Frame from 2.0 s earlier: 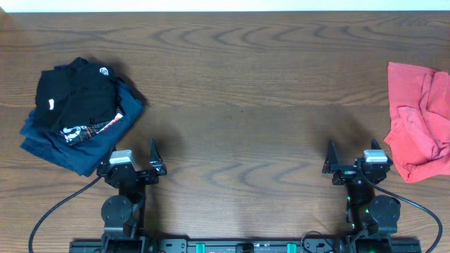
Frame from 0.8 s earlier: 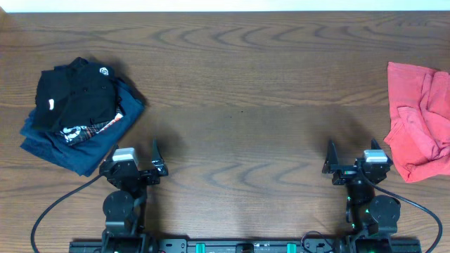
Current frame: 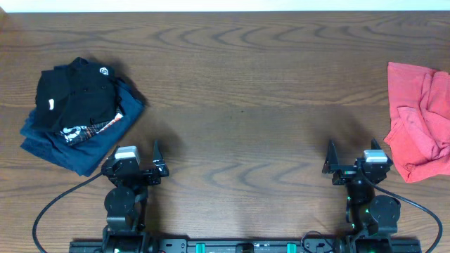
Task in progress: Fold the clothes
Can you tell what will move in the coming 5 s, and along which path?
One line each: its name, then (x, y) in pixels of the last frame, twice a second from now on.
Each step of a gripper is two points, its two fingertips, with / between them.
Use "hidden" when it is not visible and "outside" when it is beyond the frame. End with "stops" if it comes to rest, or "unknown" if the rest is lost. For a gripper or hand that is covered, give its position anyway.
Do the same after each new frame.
coral red T-shirt: (424, 121) (424, 121) (424, 121) (424, 121) (423, 119) (419, 116) (416, 113) (384, 105) (359, 108) stops
robot's left gripper: (122, 147)/(157, 142) (122, 147)/(157, 142) (125, 143)/(161, 140) (135, 142)/(170, 140) (143, 141)/(177, 140) (144, 140)/(177, 139) (144, 139)/(177, 138) (143, 137)/(177, 136) (151, 122)/(184, 124) (201, 112)/(229, 119) (244, 121)/(270, 129)
robot's right gripper: (331, 140)/(370, 140) (331, 140)/(370, 140) (337, 136)/(377, 138) (329, 125)/(366, 126) (380, 138)/(406, 148) (390, 146)/(404, 153) (384, 142)/(384, 142) (297, 106)/(297, 106) (298, 113)/(312, 112) (375, 139)/(390, 149) (369, 148)/(384, 158)

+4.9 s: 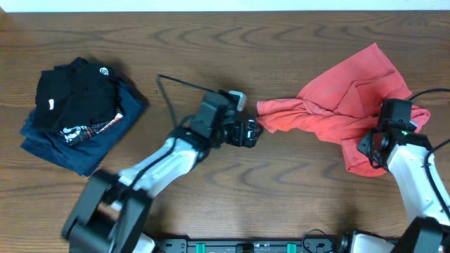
coral red T-shirt: (356, 109) (356, 109) (351, 108) (346, 107) (334, 103) (321, 107) (292, 101) (292, 88) (292, 74) (293, 100) (255, 98)
robot's left gripper: (237, 122)/(263, 129) (257, 117)/(283, 119) (278, 124)/(279, 124) (268, 114)/(269, 114) (257, 129)/(258, 129) (226, 122)/(227, 122) (177, 95)/(178, 95) (175, 43)/(176, 43) (174, 30)/(175, 30) (189, 27)/(196, 26) (161, 49)/(173, 46)
robot's right gripper: (371, 147)/(385, 157) (366, 146)/(380, 156) (371, 151)/(371, 151) (357, 140)/(374, 153) (343, 133)/(354, 141) (383, 142)/(383, 142) (449, 108)/(449, 108) outside outside (416, 78)/(416, 78) (286, 112)/(286, 112)

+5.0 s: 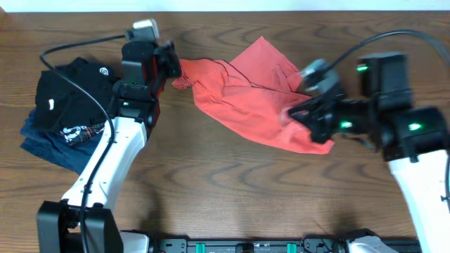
coral red T-shirt: (255, 98) (254, 116) (254, 116) (254, 117) (243, 122) (216, 124) (216, 124) (216, 124) (216, 124) (237, 100) (263, 109)
robot's left gripper: (161, 49)/(173, 46) (171, 107)/(190, 105) (201, 138)/(226, 141) (219, 162)/(242, 169) (198, 175)/(199, 175) (139, 154)/(140, 154) (140, 155)/(141, 155) (140, 155)/(141, 155) (140, 153)/(141, 153) (141, 87)/(141, 87) (163, 137)/(164, 137)
robot's right gripper: (286, 112)/(286, 112) (240, 123)/(248, 116) (326, 92)/(351, 94) (344, 96)/(370, 100) (341, 97)/(363, 100) (289, 118)/(307, 115) (250, 117)/(267, 116) (250, 115)/(264, 117) (266, 117)/(266, 117) (406, 57)/(406, 57) (417, 105)/(417, 105)

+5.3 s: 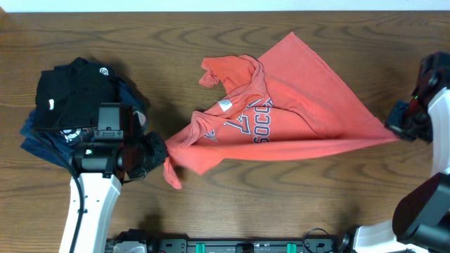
coral red T-shirt: (278, 115) (278, 117) (281, 92) (286, 106) (292, 132) (284, 93) (219, 10) (183, 41) (190, 52) (196, 78) (202, 104)
robot's left gripper: (166, 153)/(166, 152) (172, 171)/(172, 170) (167, 91)/(168, 91) (101, 69)/(102, 69) (92, 55)/(93, 55) outside outside (129, 38)/(129, 38) (175, 81)/(176, 81) (145, 122)/(146, 122) (149, 119)/(150, 119)
robot's right gripper: (400, 137)/(400, 137) (394, 145)/(394, 145) (409, 91)/(409, 91) outside outside (447, 12)/(447, 12) outside (443, 47)/(444, 47) (300, 63)/(316, 62) (263, 76)/(278, 75) (271, 110)/(288, 111)

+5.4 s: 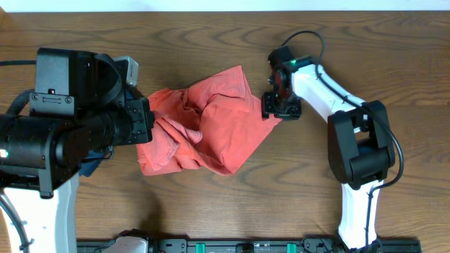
coral red T-shirt: (207, 125) (207, 125) (230, 107) (263, 106) (288, 118) (280, 83) (272, 48) (275, 78) (279, 116) (281, 109) (283, 101)
robot's left gripper: (152, 116)/(153, 116) (152, 116)/(153, 116) (145, 80)/(146, 80) (123, 60)/(124, 60) (121, 38)/(122, 38) outside (120, 30)/(120, 29) (165, 149)/(166, 149) (173, 191)/(174, 191) (178, 146)/(178, 146) (185, 130)/(186, 130)
robot's right gripper: (263, 118)/(281, 119) (277, 120)/(277, 120) (337, 68)/(337, 68) outside outside outside outside (416, 141)/(416, 141) (415, 163)/(415, 163) (414, 144)/(414, 144) (411, 126)/(411, 126)

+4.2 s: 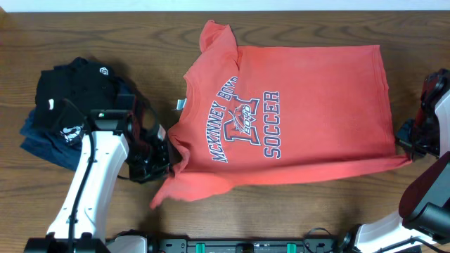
coral red T-shirt: (279, 115) (282, 104) (283, 101) (283, 100) stops
robot's left gripper: (174, 175)/(174, 175) (182, 135)/(183, 134) (187, 126)/(187, 126) (185, 120)/(186, 119) (182, 114)/(183, 114) (185, 115)/(199, 109) (215, 130)/(234, 133) (219, 141)/(236, 149) (221, 140)/(231, 146) (227, 141)/(228, 142) (232, 120)/(233, 121)
robot's right gripper: (415, 160)/(415, 160) (413, 134)/(413, 134) (409, 124)/(409, 124) (401, 122)/(401, 122) (398, 118)/(400, 119) (385, 127)/(390, 130) (376, 139)/(381, 143) stops

